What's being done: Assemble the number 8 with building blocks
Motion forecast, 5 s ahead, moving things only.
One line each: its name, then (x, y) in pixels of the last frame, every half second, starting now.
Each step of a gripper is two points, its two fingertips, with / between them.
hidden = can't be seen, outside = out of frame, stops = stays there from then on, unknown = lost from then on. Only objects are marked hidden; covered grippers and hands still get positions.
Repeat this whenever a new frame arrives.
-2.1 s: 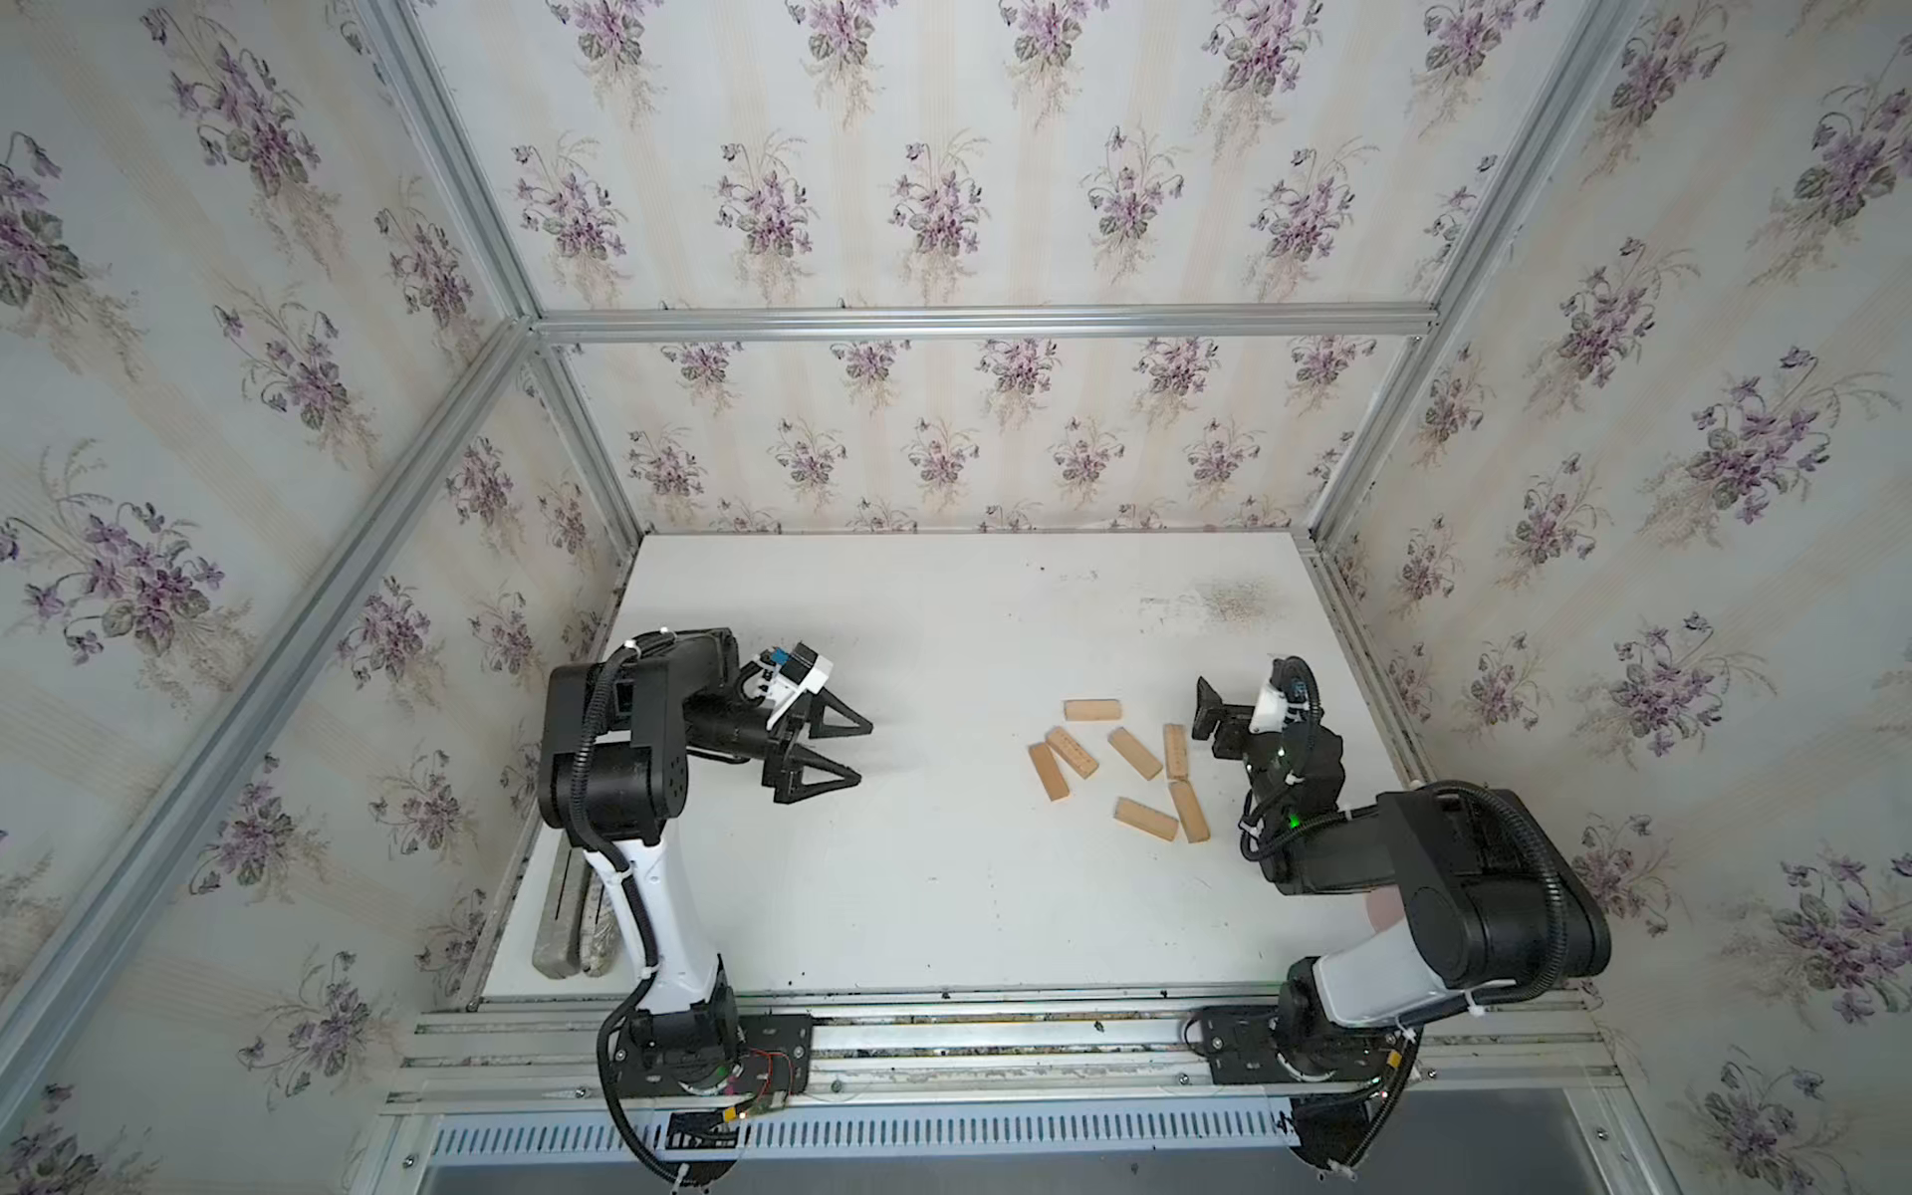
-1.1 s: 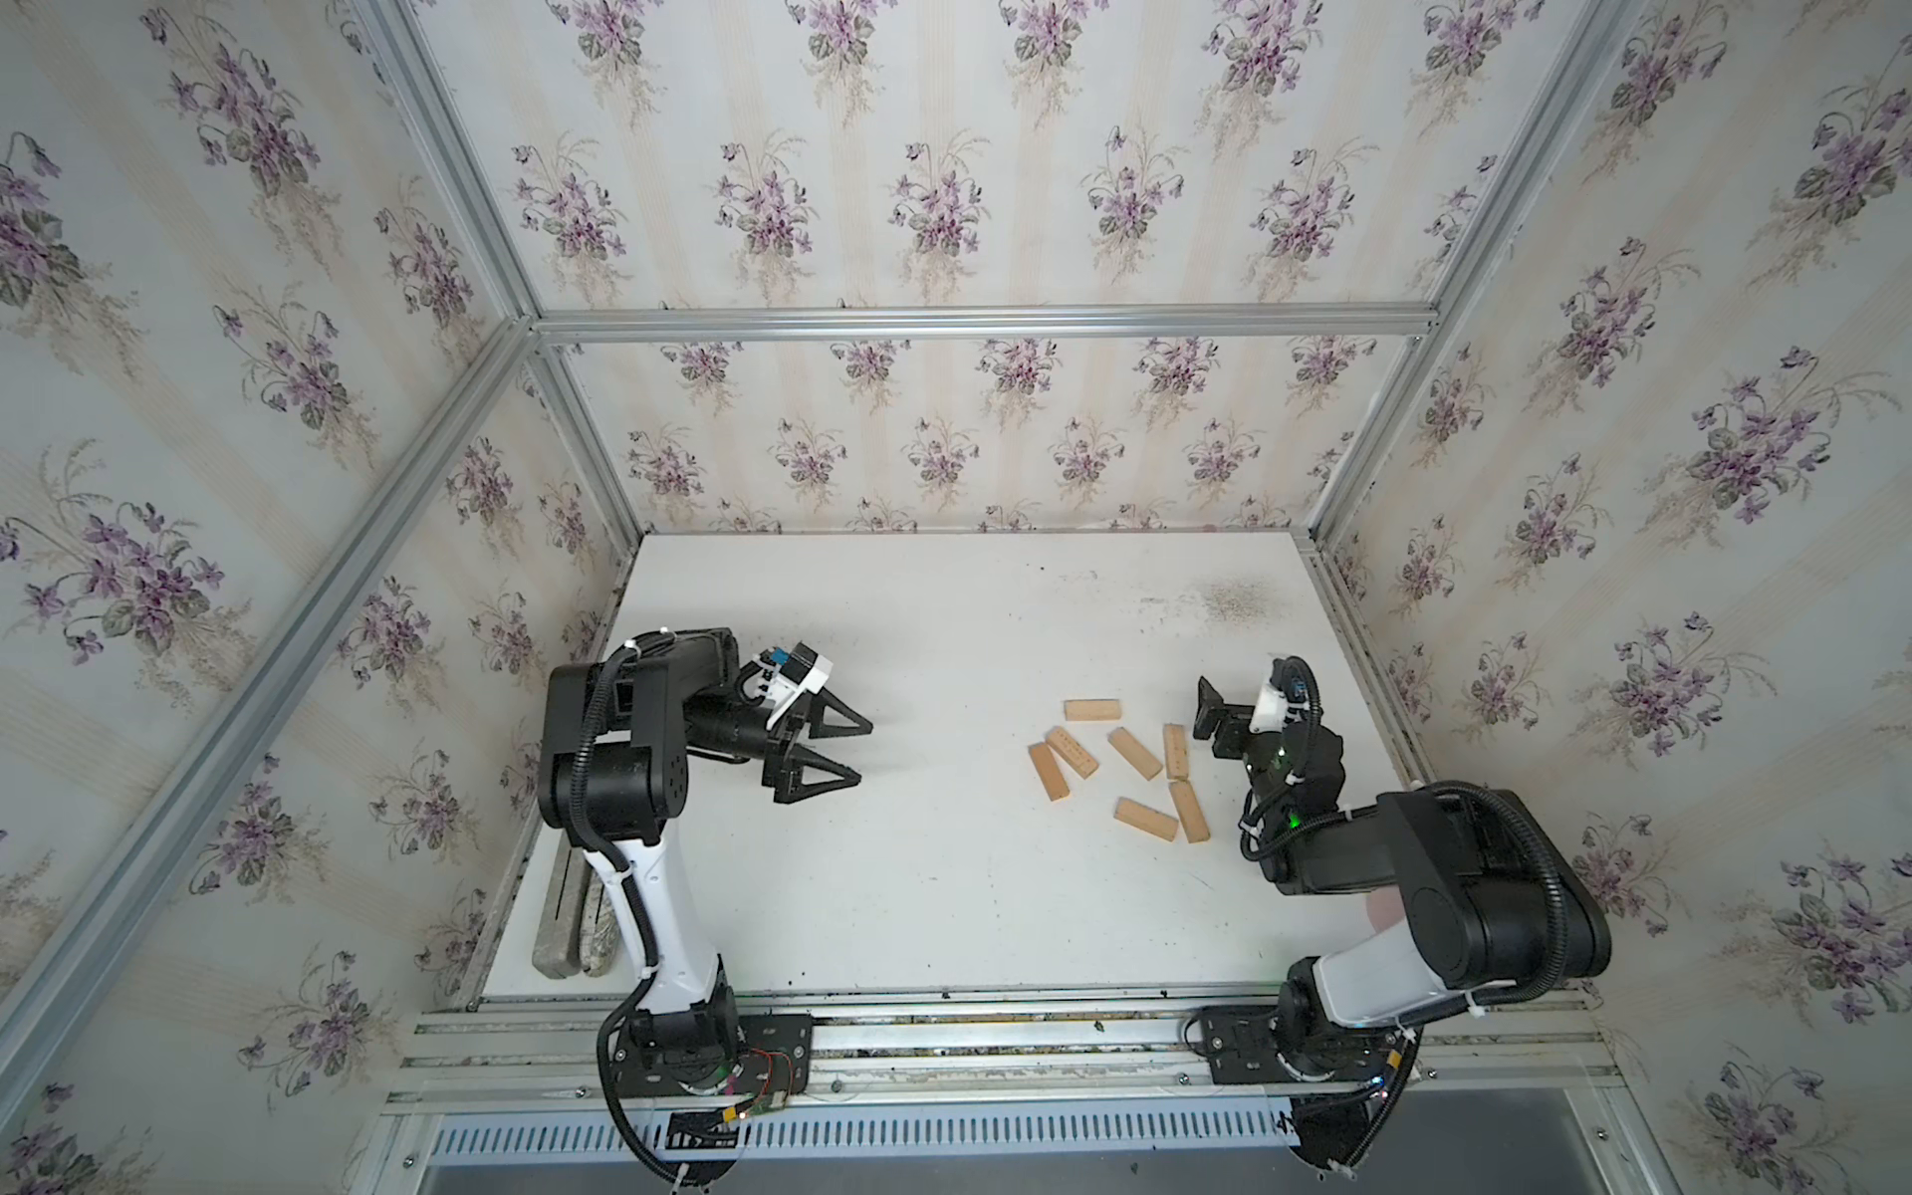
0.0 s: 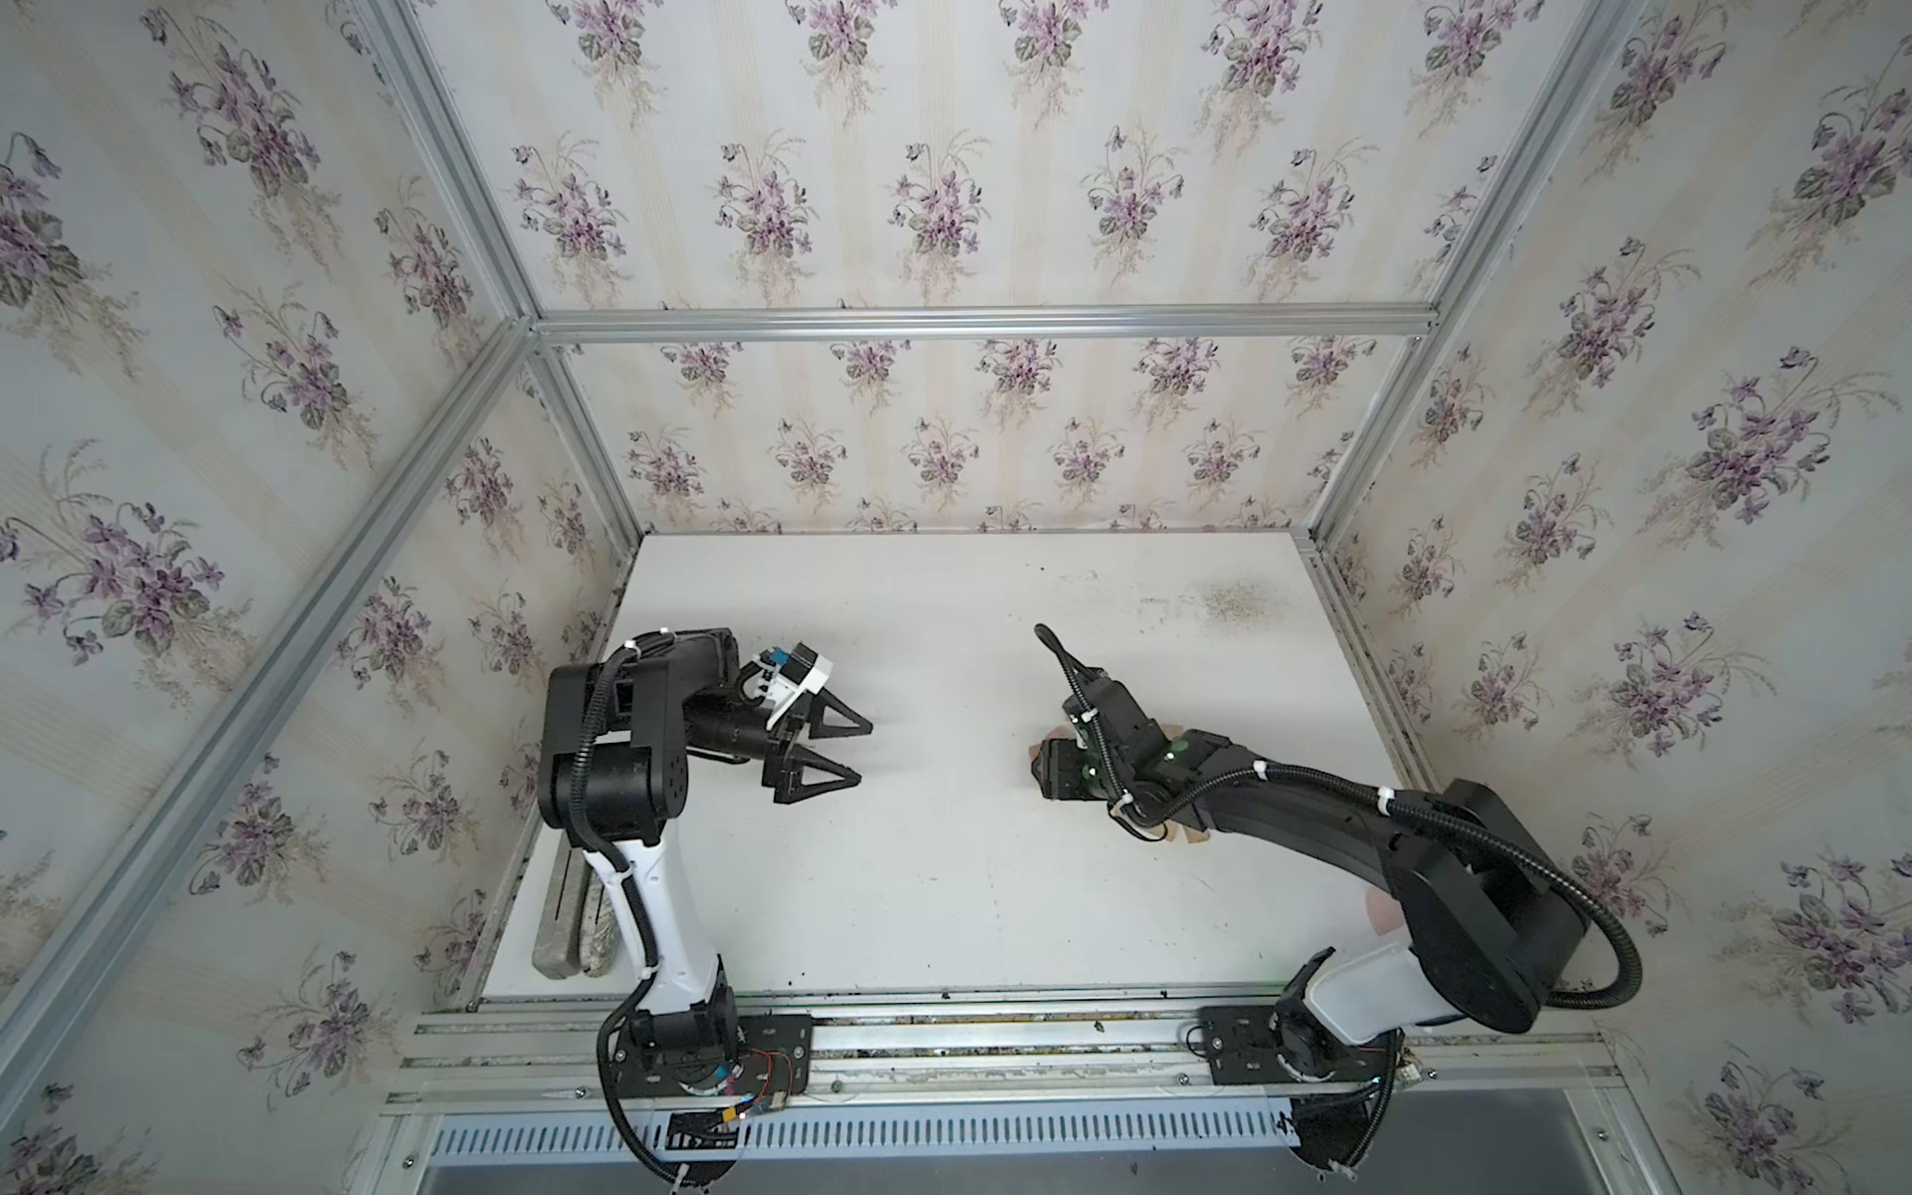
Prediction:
right gripper: (1034, 756)/(1084, 738) (1028, 765)/(1071, 748) (1021, 762)/(1051, 752) (994, 752)/(1034, 749) (968, 750)/(1037, 747) (969, 692)/(1032, 677) (1079, 721)/(1119, 682) (1068, 761)/(1096, 723) (1062, 762)/(1084, 734) (1059, 762)/(1080, 734) (1058, 751)/(1071, 727)

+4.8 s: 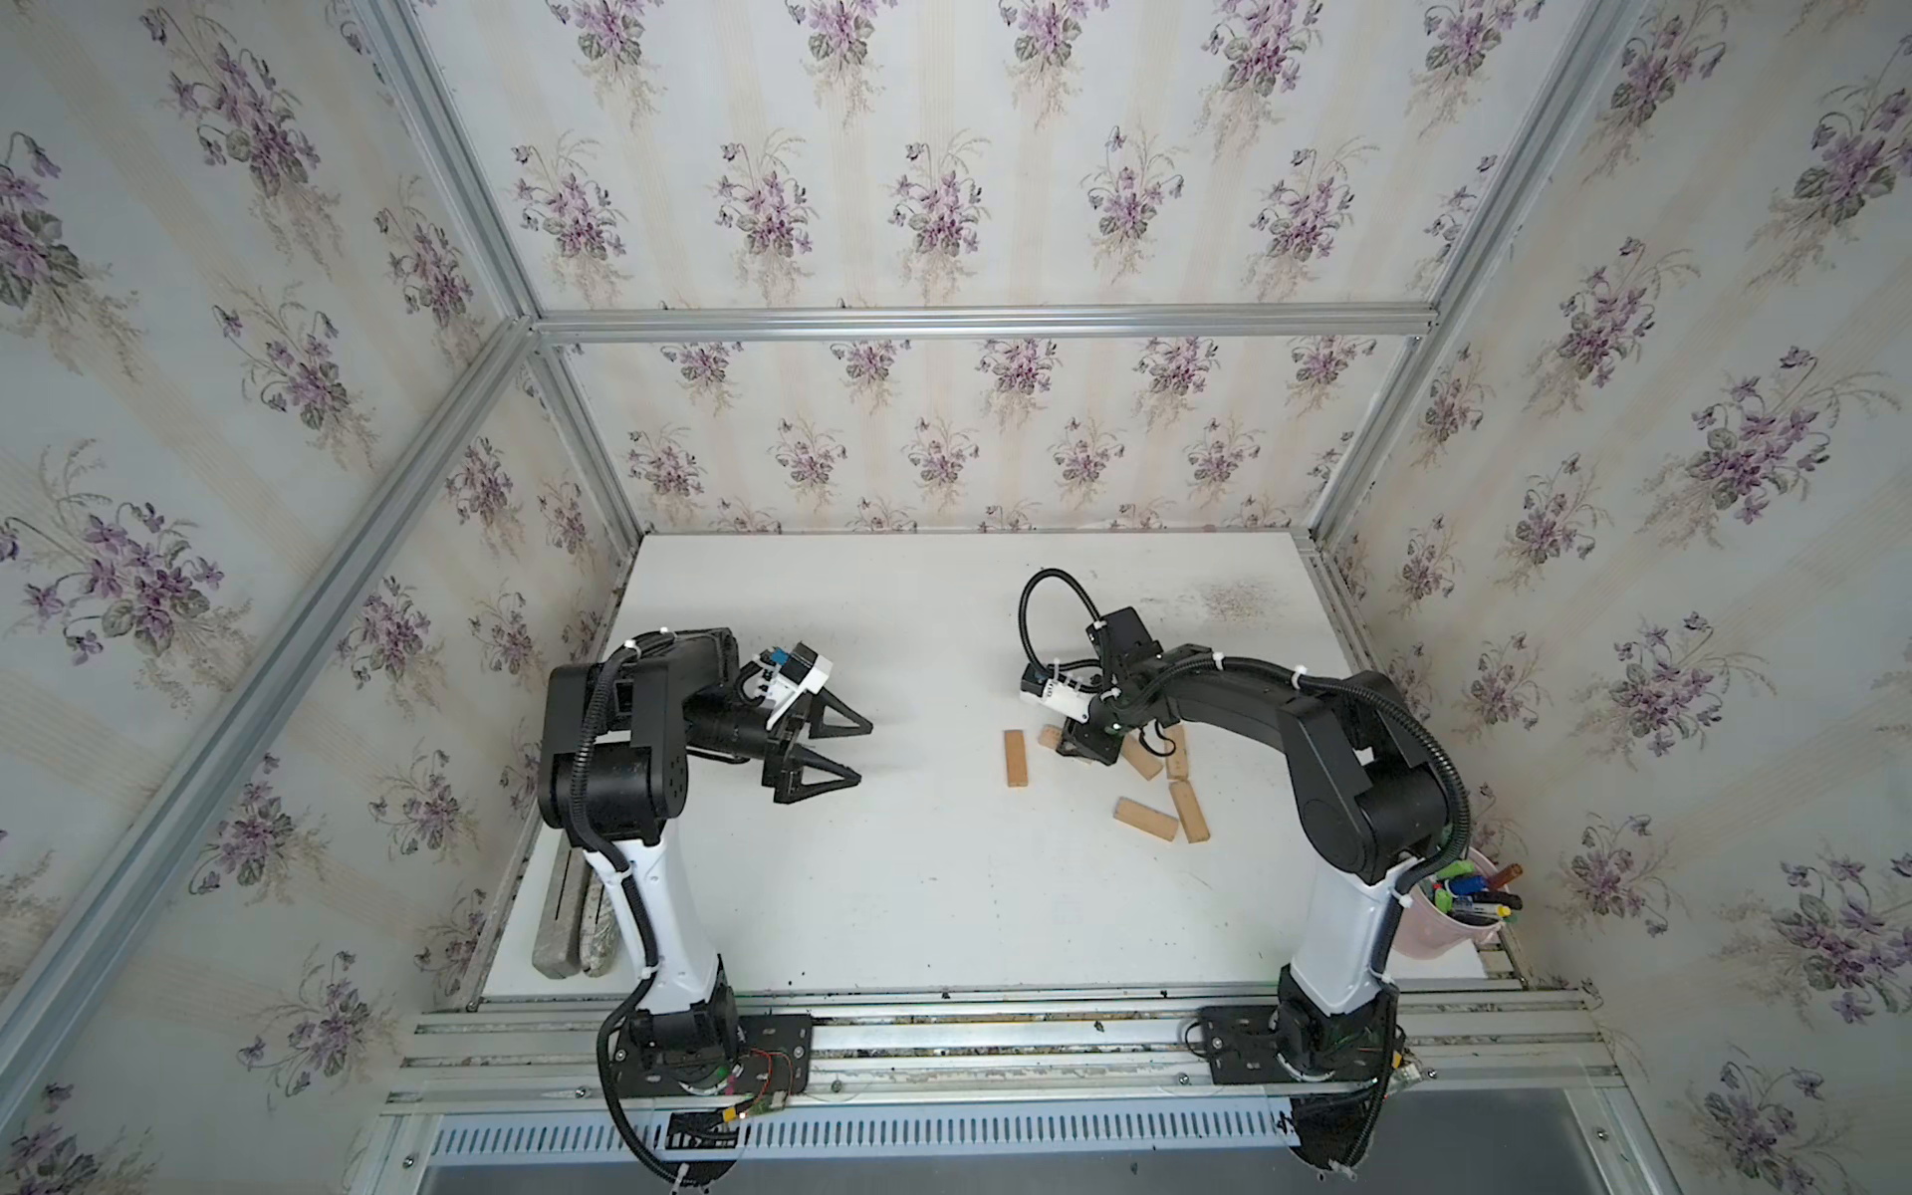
right gripper: (1058, 753)/(1072, 729) (1060, 747)/(1069, 723) (1056, 744)/(1062, 720) (1049, 744)/(1055, 720) (1047, 744)/(1053, 720) (1042, 746)/(1048, 720) (1040, 765)/(1046, 711) (1078, 722)/(1082, 671) (1094, 716)/(1095, 673) (1092, 722)/(1094, 689) (1093, 720)/(1093, 696)

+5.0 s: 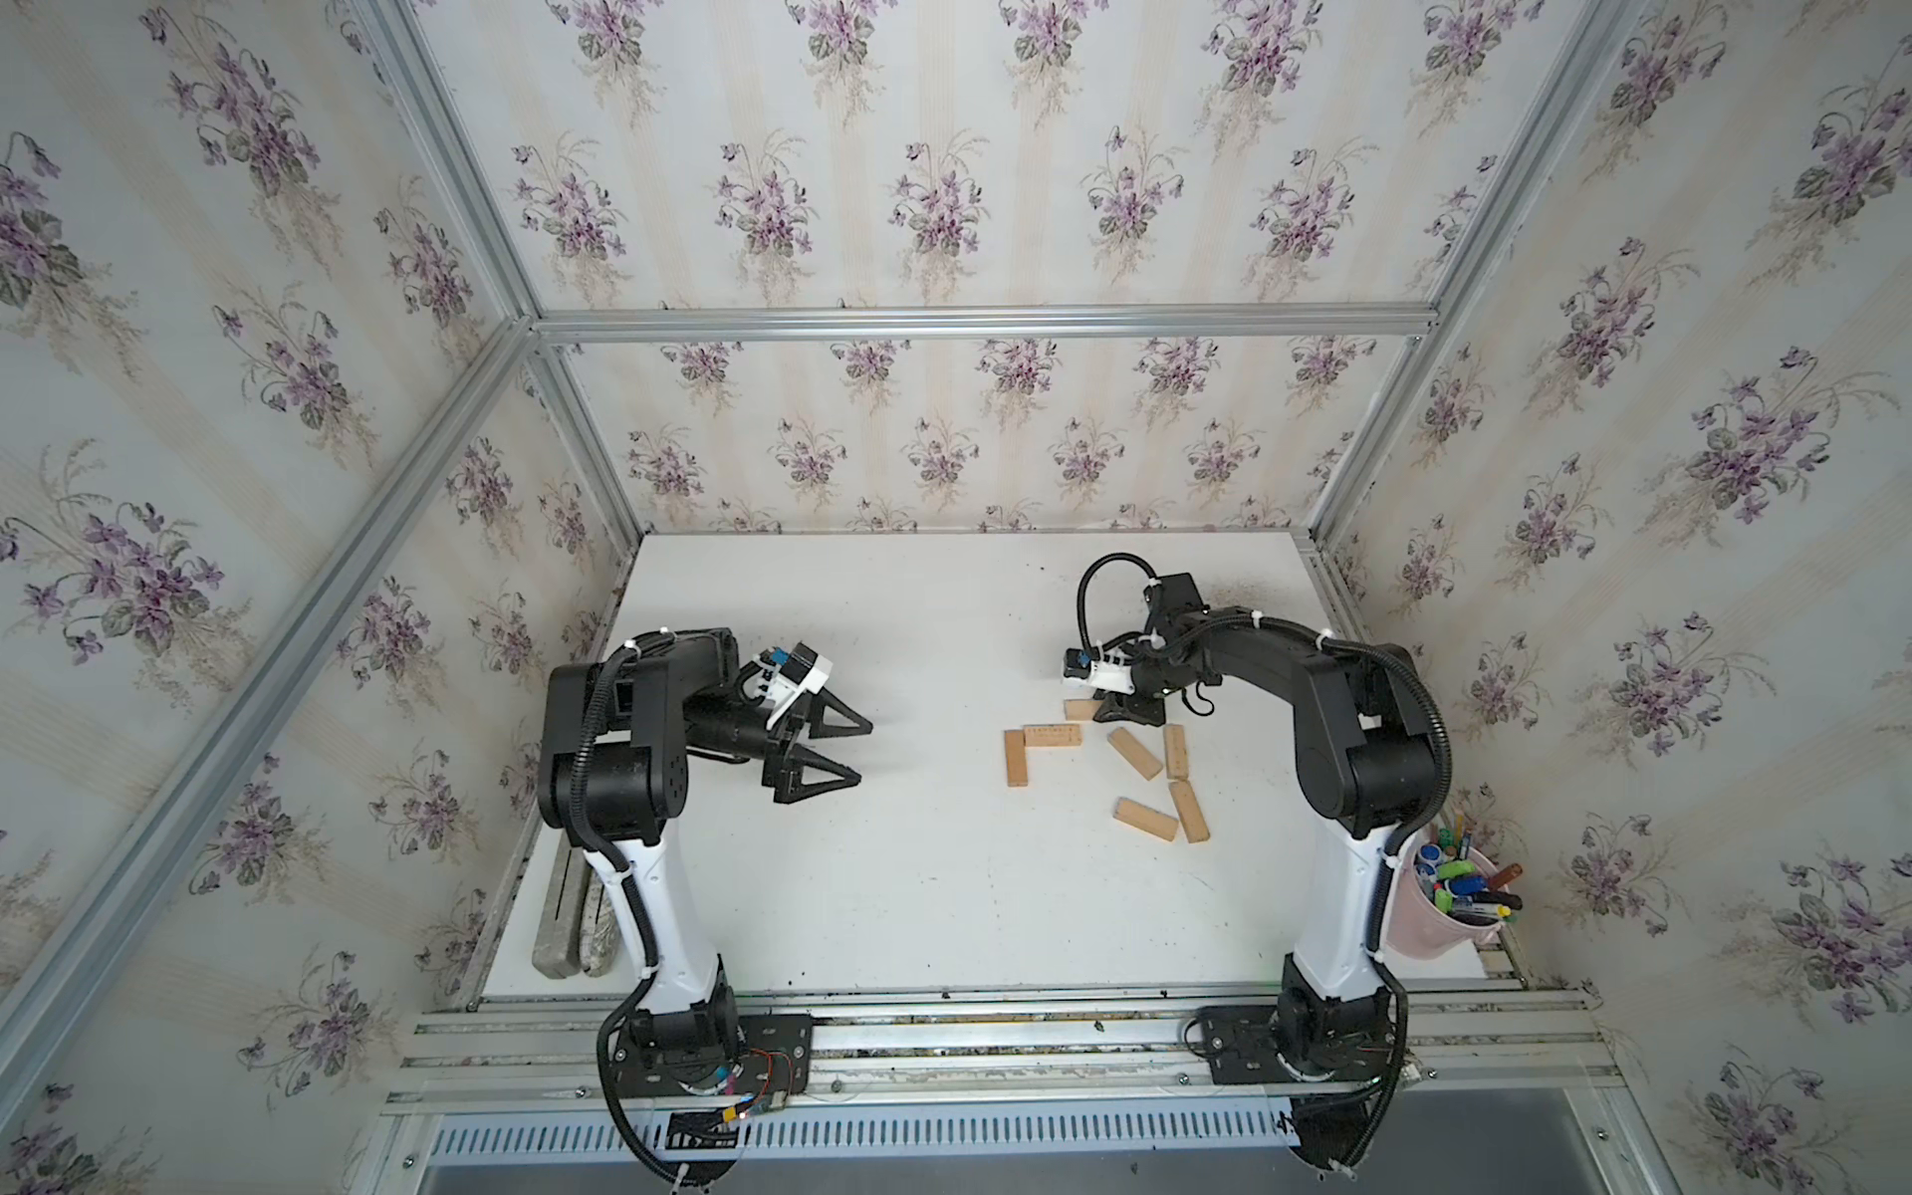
wooden block: (1090, 708) (1099, 693) (1091, 729) (1073, 765) (1065, 775) stops
right gripper: (1093, 720)/(1093, 696) (1100, 705)/(1102, 679) (1092, 741)/(1095, 714) (1077, 776)/(1080, 750) (1071, 787)/(1074, 760) (1067, 791)/(1070, 764) (1062, 790)/(1066, 763) stops

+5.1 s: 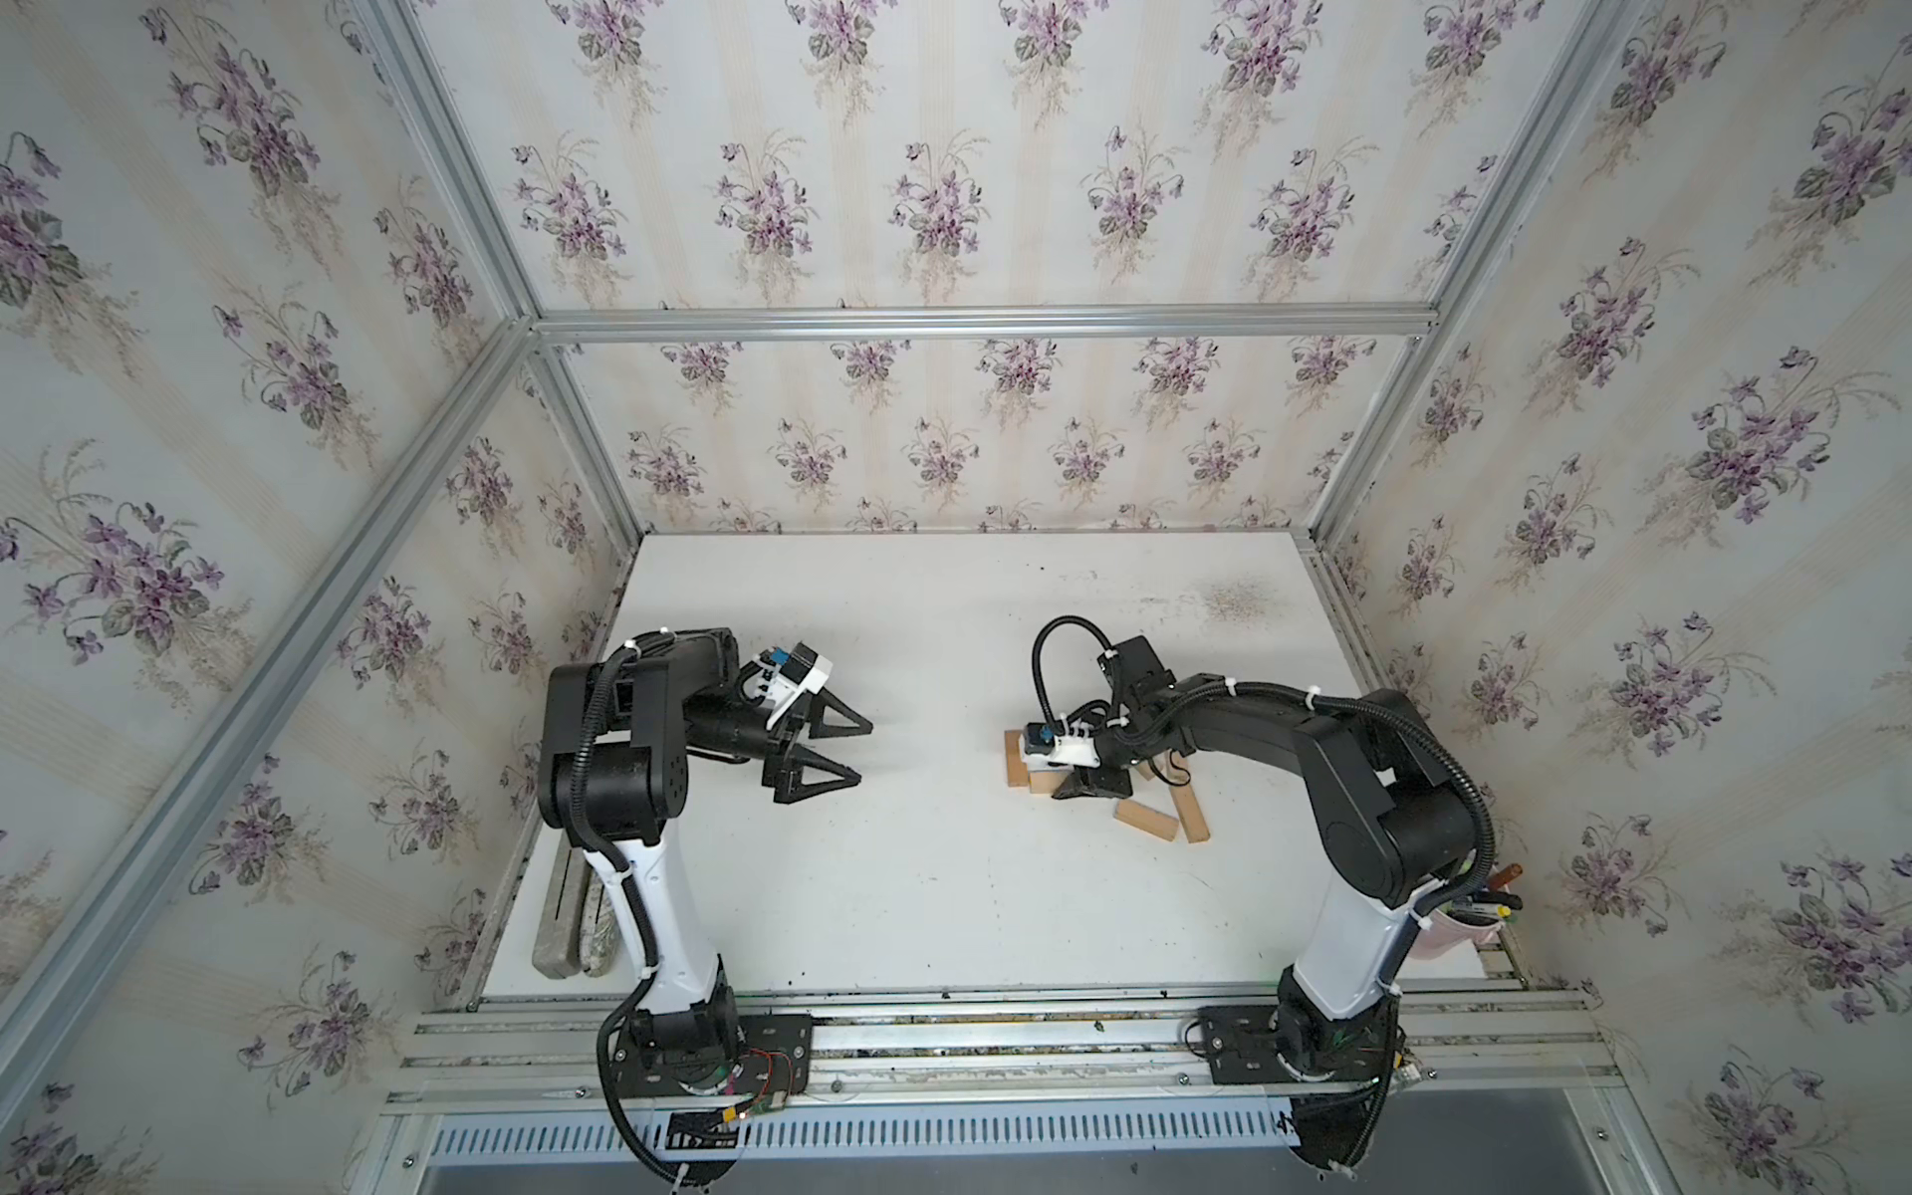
wooden block: (1135, 750) (1135, 750) (1135, 750) (1135, 750) hidden (1135, 750) (1133, 752) (1116, 770) (1053, 855) (1032, 841) (1014, 829)
right gripper: (1052, 795)/(1055, 765) (1058, 810)/(1061, 753) (1076, 741)/(1100, 692) (1138, 702)/(1185, 673) (1120, 734)/(1168, 709) (1112, 740)/(1144, 724) (1111, 738)/(1141, 726) (1096, 754)/(1126, 743) (1034, 844)/(1068, 838) (1009, 834)/(1047, 832) (990, 826)/(1029, 826)

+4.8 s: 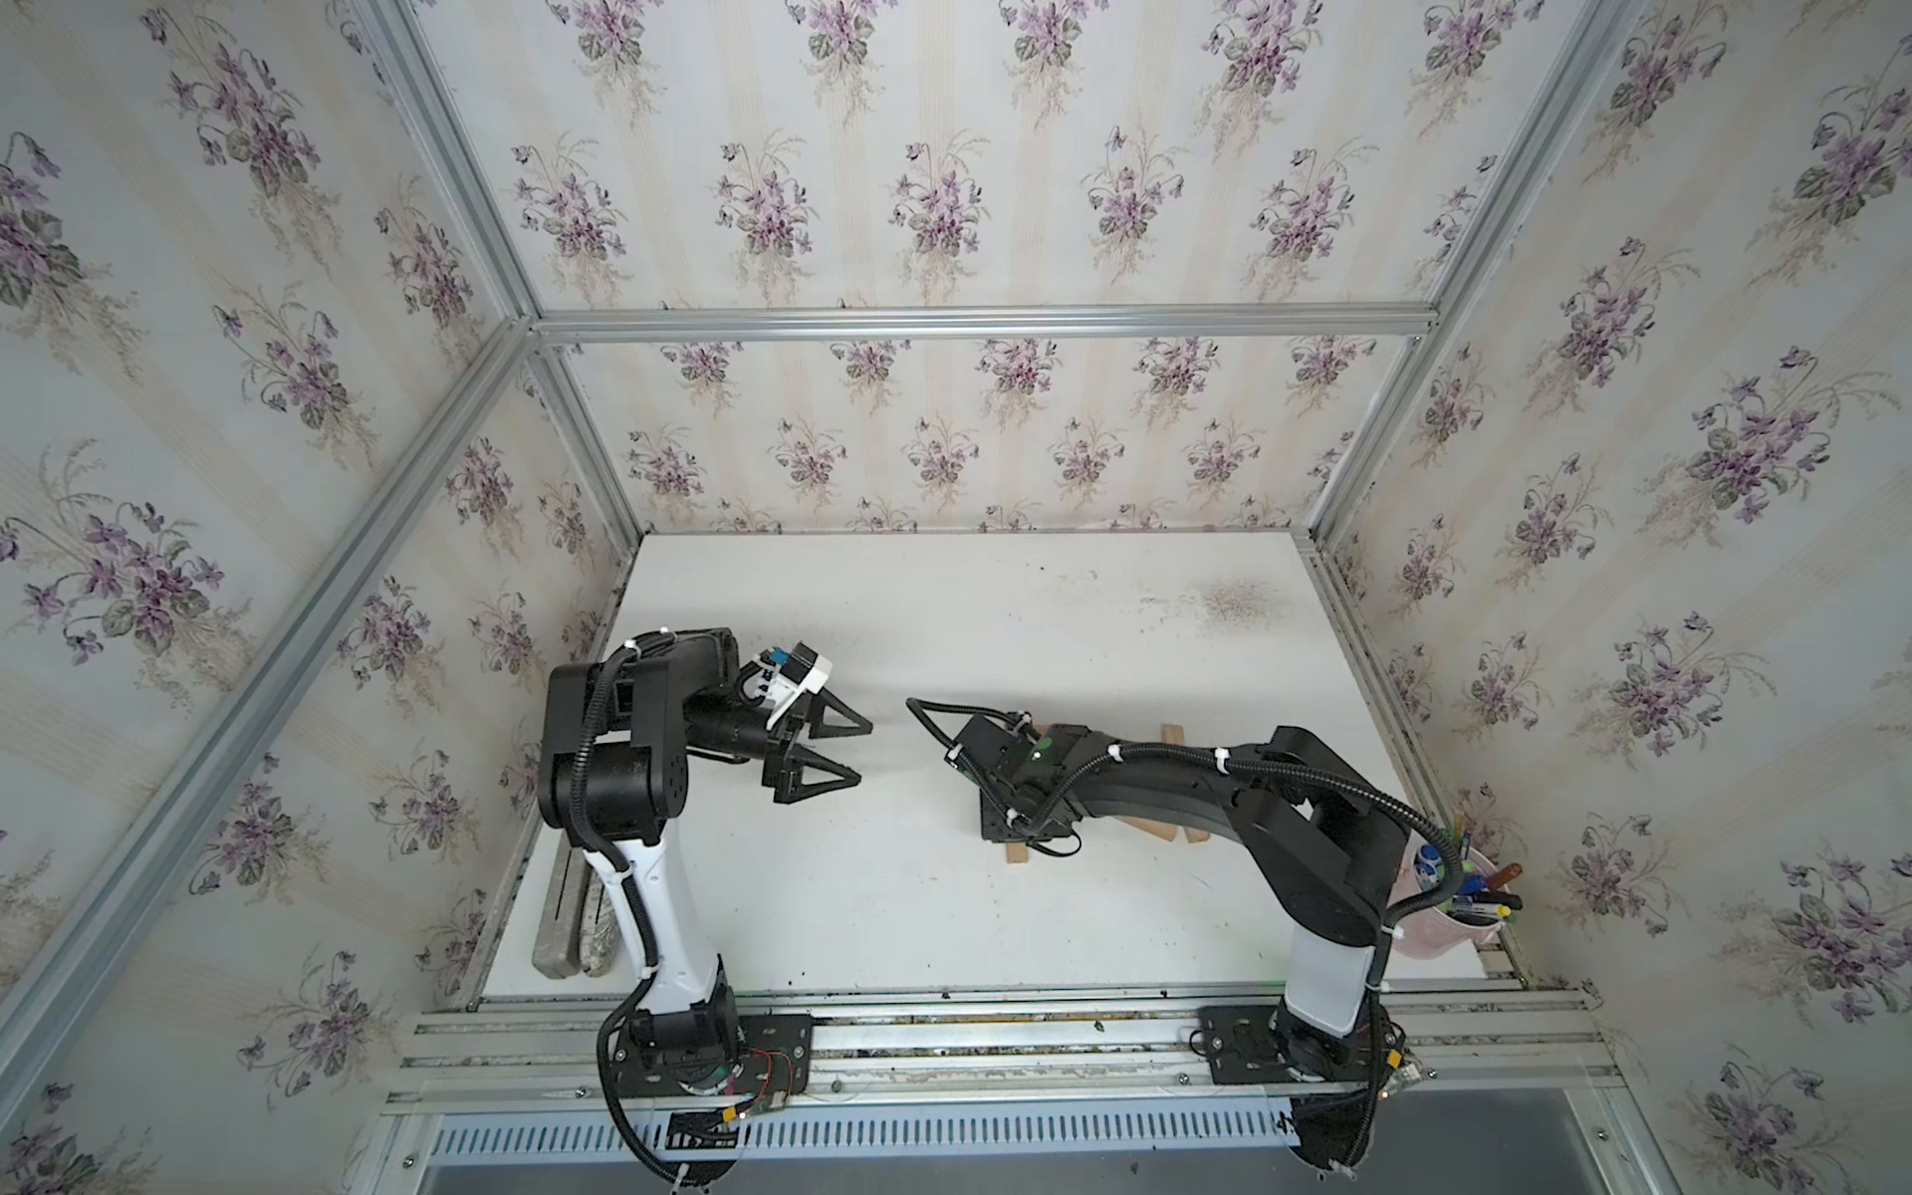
right gripper: (992, 828)/(1031, 828) (987, 824)/(1026, 824) (989, 828)/(1028, 828) (984, 830)/(1030, 830) (989, 829)/(1035, 829) (992, 826)/(1037, 826) (990, 823)/(1037, 823) (991, 822)/(1040, 822) (992, 825)/(1059, 823) (976, 788)/(1052, 780) (1046, 762)/(1113, 741)

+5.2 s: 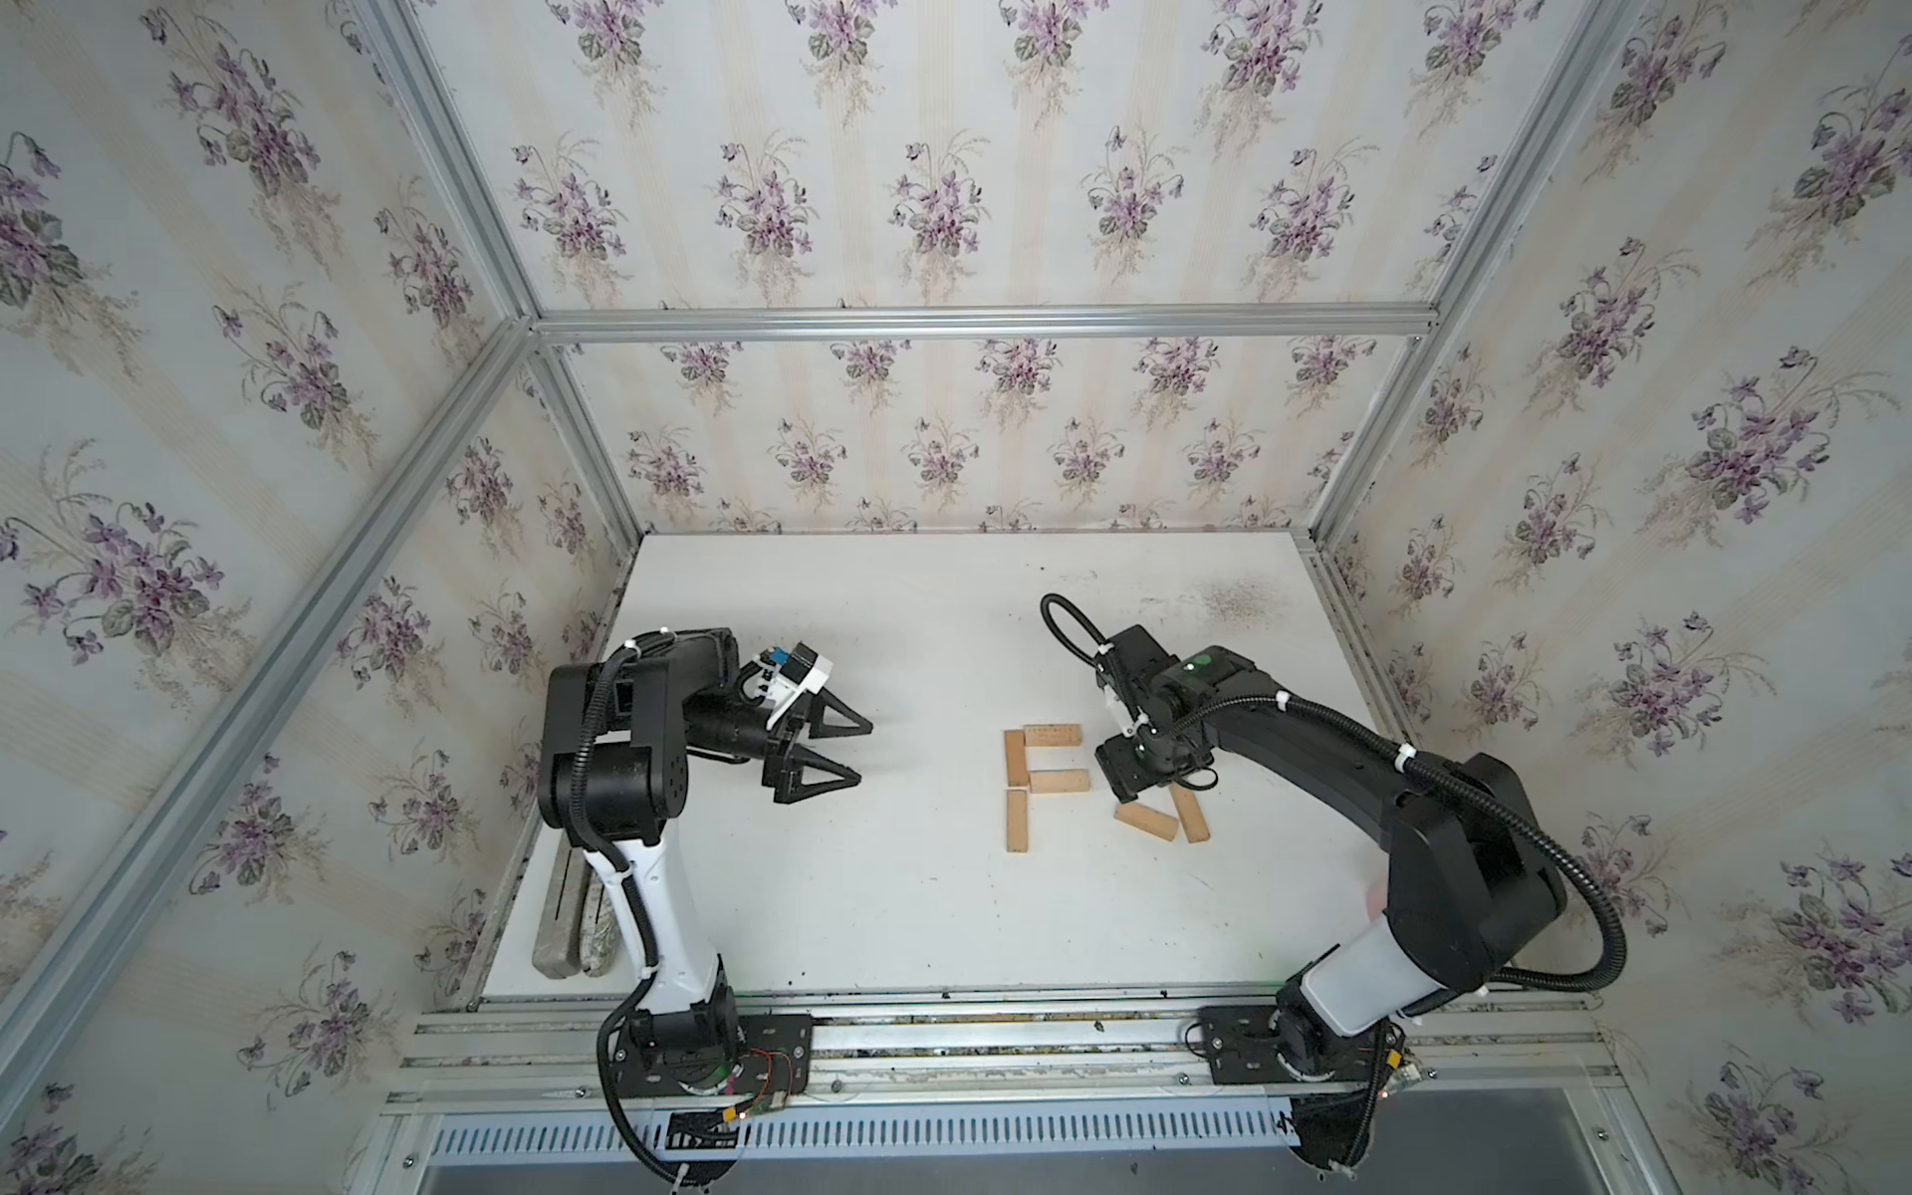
wooden block: (1144, 819) (1144, 819) (1150, 819) (1153, 813) (1144, 753) (1118, 758) (1105, 756) stops
right gripper: (1099, 762)/(1162, 735) (1123, 789)/(1174, 759) (1120, 804)/(1150, 783) (1123, 798)/(1153, 780) (1123, 735)/(1153, 726) (1100, 740)/(1130, 735) (1087, 738)/(1117, 735) stops

